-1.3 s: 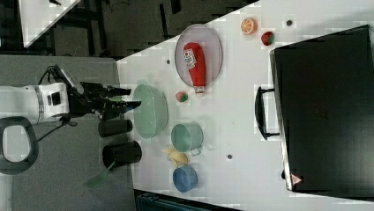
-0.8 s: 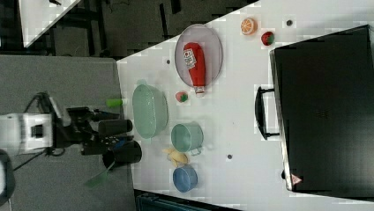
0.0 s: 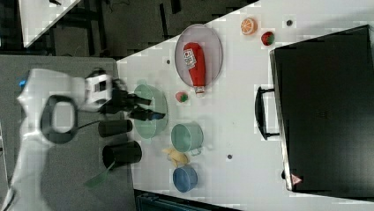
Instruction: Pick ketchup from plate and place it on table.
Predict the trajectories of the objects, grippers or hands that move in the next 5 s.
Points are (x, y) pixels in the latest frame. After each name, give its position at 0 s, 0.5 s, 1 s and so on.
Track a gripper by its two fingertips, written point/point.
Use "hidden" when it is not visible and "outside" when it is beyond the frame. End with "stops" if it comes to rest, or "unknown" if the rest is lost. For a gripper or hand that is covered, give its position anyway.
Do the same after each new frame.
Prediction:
red ketchup bottle: (195, 66) (195, 66) (195, 66) (194, 64) (192, 63) (182, 62) (172, 60) (170, 66) (188, 89) (207, 113) (221, 127)
robot gripper: (165, 115)/(151, 101) (183, 97)/(176, 91) (193, 85)/(188, 82) (201, 76)/(195, 73) (205, 67)/(199, 66) (195, 67)/(189, 64) (185, 66)/(178, 63) (183, 72)/(175, 70) (200, 97)/(192, 95) (218, 122)/(209, 121) (222, 130)/(212, 126)

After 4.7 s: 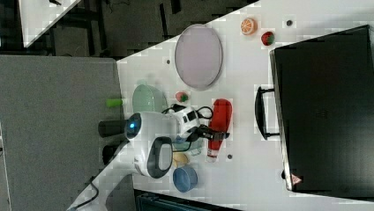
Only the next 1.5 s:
red ketchup bottle: (219, 126) (223, 127) (227, 127) (230, 128)
robot gripper: (229, 135)/(221, 133) (217, 127)/(205, 120) (204, 118)/(190, 107) (198, 113)/(181, 100)

